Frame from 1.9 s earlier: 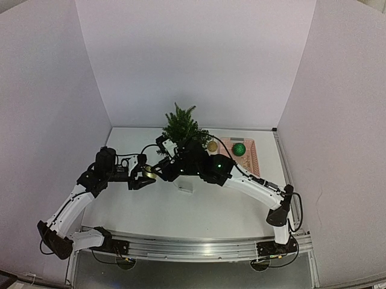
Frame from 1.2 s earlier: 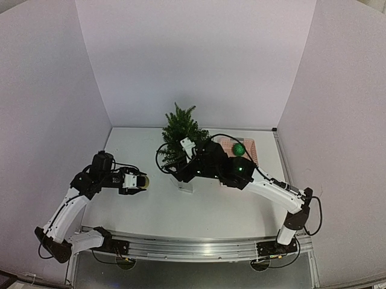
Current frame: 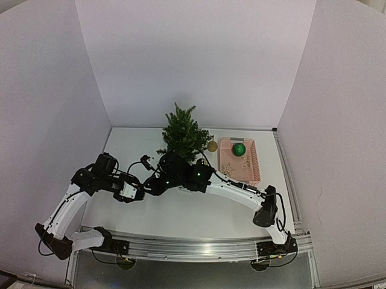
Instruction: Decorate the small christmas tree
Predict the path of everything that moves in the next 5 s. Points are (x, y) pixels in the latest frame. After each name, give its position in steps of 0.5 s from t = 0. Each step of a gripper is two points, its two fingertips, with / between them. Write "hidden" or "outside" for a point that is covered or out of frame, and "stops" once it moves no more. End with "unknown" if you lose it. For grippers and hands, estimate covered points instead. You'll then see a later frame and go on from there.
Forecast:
matte gold ball ornament: (138, 190) (138, 190) (138, 190) (138, 189) (139, 187) (145, 181) (152, 175) (158, 170) (164, 165) (159, 154) (149, 140)
left gripper: (142, 199)/(145, 187) (143, 198)/(145, 187) (143, 196)/(145, 186) (142, 197)/(145, 186) (143, 194)/(146, 184) (149, 188)/(151, 177) (157, 181)/(157, 170) (163, 177)/(162, 165) (169, 172)/(168, 160) (164, 161)/(163, 149) (155, 146)/(153, 135)
right gripper: (140, 187)/(141, 185) (139, 186)/(140, 185) (140, 186)/(141, 184) (144, 187)/(145, 185) (149, 184)/(150, 182) (155, 175)/(156, 174) (164, 170)/(165, 168) (175, 169)/(176, 167) (186, 167)/(187, 165) (192, 173)/(193, 171) (194, 181)/(195, 179)

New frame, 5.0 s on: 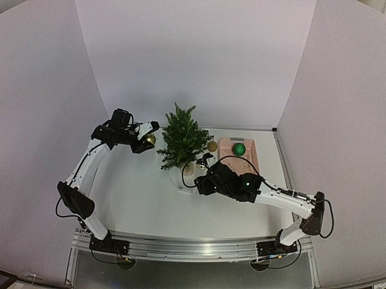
matte gold ball ornament: (149, 140) (154, 144) (156, 150) (161, 150) (162, 148) (161, 151) (161, 156) (161, 159) (163, 161) (166, 162) (166, 162)
left gripper: (155, 146)/(153, 135) (160, 151)/(159, 139) (161, 157)/(161, 145) (166, 156)/(165, 145) (167, 154)/(167, 143) (166, 157)/(166, 146) (166, 161)/(166, 151) (164, 165)/(166, 155) (166, 167)/(168, 156) (169, 168)/(171, 158) (169, 168)/(172, 158)

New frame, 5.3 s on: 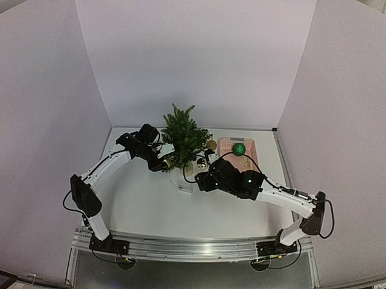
left gripper: (169, 167)/(172, 158) (169, 167)/(172, 158) (169, 168)/(173, 156) (170, 170)/(173, 153) (168, 172)/(171, 152) (167, 174)/(170, 152) (165, 172)/(167, 150) (158, 163)/(155, 143) (154, 160)/(149, 140) stops
right gripper: (194, 177)/(195, 175) (194, 177)/(195, 175) (194, 177)/(195, 175) (194, 177)/(195, 175) (194, 177)/(195, 175) (196, 174)/(197, 173) (204, 168)/(206, 165) (222, 161)/(223, 154) (232, 154)/(236, 147) (232, 152)/(243, 149) (232, 150)/(244, 148)

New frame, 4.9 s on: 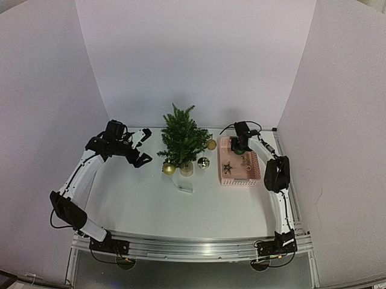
green glitter ball ornament: (239, 148) (240, 148) (241, 134) (233, 131) (202, 150) (190, 153) (180, 154) (176, 154) (174, 155) (168, 149) (158, 131)
left gripper: (153, 159)/(148, 140) (153, 159)/(148, 140) (153, 156)/(146, 137) (165, 155)/(160, 135) (185, 169)/(176, 144) (185, 170)/(176, 144) (184, 169)/(176, 143) (183, 168)/(176, 145) (181, 167)/(176, 147) (176, 159)/(172, 143) (166, 138)/(161, 126)
right gripper: (232, 151)/(244, 148) (233, 150)/(245, 148) (235, 136)/(243, 131) (229, 132)/(236, 125) (197, 152)/(204, 144) (186, 156)/(191, 147) (178, 158)/(181, 148) (178, 158)/(182, 148) (180, 158)/(185, 147) (187, 157)/(192, 145) (203, 152)/(207, 142)

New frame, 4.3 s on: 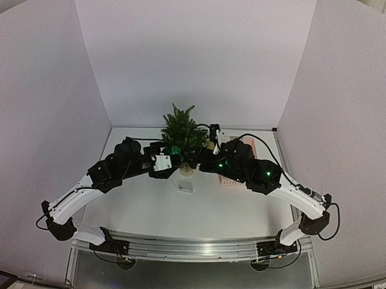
green glitter ball ornament: (172, 155) (161, 137) (151, 119) (151, 111) (155, 107) (156, 108) (157, 108) (157, 107) (156, 107) (157, 112) (157, 115)
left gripper: (180, 166)/(176, 149) (170, 145)/(165, 132) (160, 124)/(153, 115) (159, 114)/(154, 108) (163, 109)/(158, 104) (165, 110)/(160, 105) (165, 110)/(160, 105) (165, 109)/(160, 104) (164, 109)/(159, 104) (165, 113)/(160, 109) (165, 116)/(160, 112)
right gripper: (182, 158)/(186, 146) (198, 153)/(202, 143) (213, 148)/(217, 139) (220, 147)/(223, 140) (222, 149)/(225, 141) (222, 149)/(226, 141) (220, 146)/(223, 138) stops

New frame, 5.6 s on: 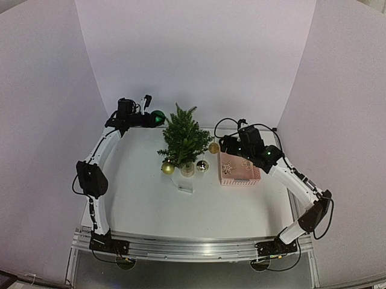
green glitter ball ornament: (157, 118) (157, 119) (157, 120) (169, 128) (167, 128) stops
left gripper: (165, 120)/(161, 115) (165, 120)/(161, 116) (165, 121)/(161, 116) (165, 120)/(162, 119) (162, 122)/(159, 120) (146, 119)/(144, 119) (144, 131)/(142, 130) (141, 131)/(140, 131) stops
right gripper: (220, 146)/(223, 138) (220, 146)/(223, 138) (219, 144)/(223, 137) (219, 144)/(223, 137) (229, 144)/(232, 137) (241, 155)/(244, 149) (238, 158)/(246, 158) (241, 163)/(249, 164) (240, 162)/(249, 163) stops

